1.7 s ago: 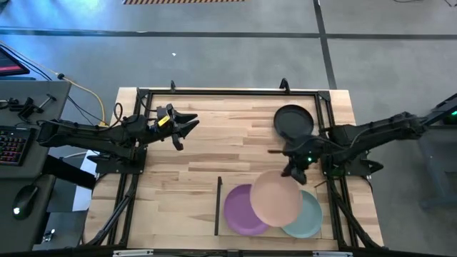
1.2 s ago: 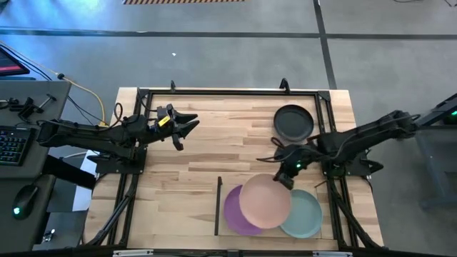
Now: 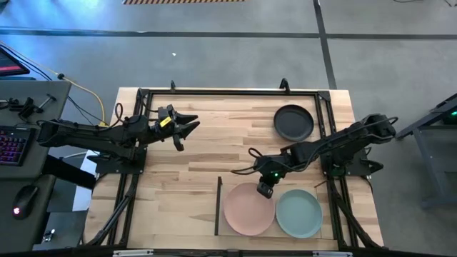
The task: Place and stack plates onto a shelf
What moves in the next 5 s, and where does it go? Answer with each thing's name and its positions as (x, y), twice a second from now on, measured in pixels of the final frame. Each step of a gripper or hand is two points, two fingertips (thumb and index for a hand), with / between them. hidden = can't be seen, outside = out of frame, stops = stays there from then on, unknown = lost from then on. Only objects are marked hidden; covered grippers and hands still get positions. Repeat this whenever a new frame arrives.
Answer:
black plate: (293, 123) (293, 123) (293, 123) (293, 123) (293, 123) (293, 123) (293, 123) (293, 123) (291, 124) (285, 121) (276, 114)
robot's right gripper: (258, 188)/(258, 188) (258, 189)/(260, 182) (280, 173)/(283, 166) (268, 147)/(270, 141) (267, 139)/(269, 131) (267, 138)/(269, 131) (298, 136)/(306, 139) (300, 137)/(306, 143) (304, 137)/(305, 138) (296, 130)/(296, 130) (294, 117)/(294, 117)

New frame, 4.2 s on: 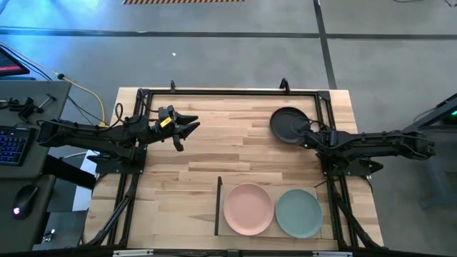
black plate: (290, 125) (281, 118) (272, 111) (269, 116) (268, 125) (265, 152) (260, 187) (253, 205) (250, 209) stops
robot's right gripper: (304, 136)/(304, 136) (294, 127)/(294, 127) (292, 111)/(292, 111) (288, 121)/(288, 121) (287, 122)/(287, 122) (282, 142)/(282, 142) (272, 170)/(272, 170) (256, 181)/(256, 181) (253, 186)/(253, 186) (253, 190)/(253, 189) (253, 187)/(254, 178)

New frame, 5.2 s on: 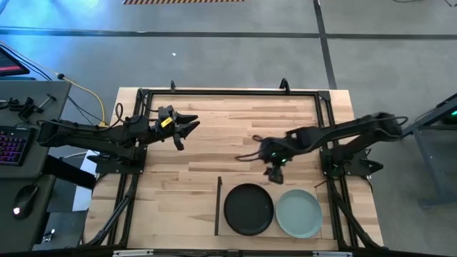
robot's left gripper: (198, 117)/(200, 121) (198, 116)/(200, 120) (200, 121)/(200, 126) (200, 122)/(201, 127) (200, 123)/(201, 128) (195, 122)/(196, 122) (191, 129)/(191, 129) (181, 132)/(181, 132) (180, 138)/(180, 138) (180, 151)/(180, 151) (181, 146)/(181, 146)
robot's right gripper: (263, 175)/(264, 166) (271, 156)/(273, 149) (266, 132)/(268, 123) (268, 131)/(269, 122) (268, 132)/(269, 123) (268, 133)/(269, 124) (268, 133)/(270, 124) (268, 130)/(271, 121) (268, 129)/(271, 122) stops

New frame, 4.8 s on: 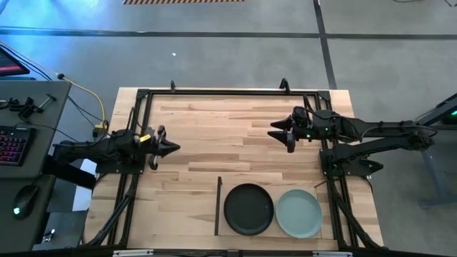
robot's right gripper: (268, 132)/(271, 125) (269, 131)/(270, 126) (280, 130)/(280, 130) (286, 138)/(286, 138) (292, 143)/(292, 143) (292, 147)/(292, 147) (288, 150)/(288, 150) stops

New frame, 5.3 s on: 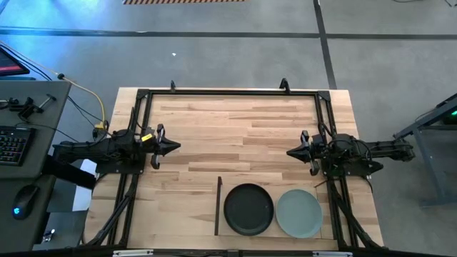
human hand: outside outside outside outside (0, 244)/(9, 241) (1, 230)/(17, 221) (2, 214)/(24, 199) (5, 209)/(24, 192) (7, 203)/(24, 185) stops

